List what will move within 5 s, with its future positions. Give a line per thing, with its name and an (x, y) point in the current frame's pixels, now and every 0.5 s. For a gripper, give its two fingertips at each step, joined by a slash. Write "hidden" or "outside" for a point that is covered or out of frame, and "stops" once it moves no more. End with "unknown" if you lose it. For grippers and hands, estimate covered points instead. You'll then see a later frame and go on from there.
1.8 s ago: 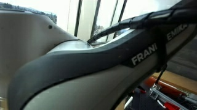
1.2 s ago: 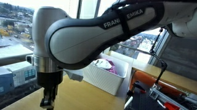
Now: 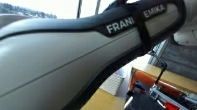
pale pink printed shirt: hidden hidden hidden hidden (81, 91) (85, 81) (90, 64) (96, 48) (103, 45) (104, 47) (102, 55)
red plush radish with green leaves: hidden hidden hidden (34, 109) (39, 105) (42, 102) stops
gripper: outside outside outside outside (81, 77)/(81, 77) (90, 61)/(90, 62) (98, 41)/(98, 41) (110, 17)/(110, 17) (114, 18)/(114, 18) (112, 25)/(112, 25) (111, 36)/(111, 36)

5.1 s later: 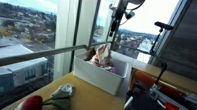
red plush radish with green leaves: (43, 102) (43, 102) (43, 102) (43, 102) (43, 102) (43, 102) (43, 102) (44, 102) (47, 99) (63, 79) (80, 49)
small white cloth: (64, 91) (64, 91) (64, 91) (64, 91) (64, 91) (64, 91) (64, 91) (63, 92) (65, 91) (75, 78) (89, 56)
gripper: (110, 37)/(111, 37) (109, 31)/(110, 31) (98, 30)/(99, 32) (83, 42)/(84, 48) (71, 57)/(72, 68) (66, 75)/(67, 88) (63, 88)/(63, 103) (60, 96)/outside (62, 96)/(63, 106) (74, 75)/(74, 77) (87, 46)/(87, 47)

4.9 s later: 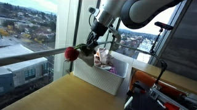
pale pink printed shirt: (102, 59) (102, 59) (101, 60) (101, 61) stops
red plush radish with green leaves: (78, 52) (90, 35) (99, 44) (99, 48) (100, 53) (100, 56) (99, 55) stops
small white cloth: (87, 58) (98, 42) (105, 50) (105, 53) (105, 57) (106, 60) stops
gripper: (86, 49)/(86, 51) (97, 34)/(97, 35) (104, 43)/(104, 44) (105, 51)/(106, 52) (106, 55)/(106, 56) (106, 58)/(106, 59) (107, 56)/(107, 60) (108, 44)/(109, 49) (113, 39)/(115, 43) (123, 37)/(128, 39) (128, 33)/(134, 34)

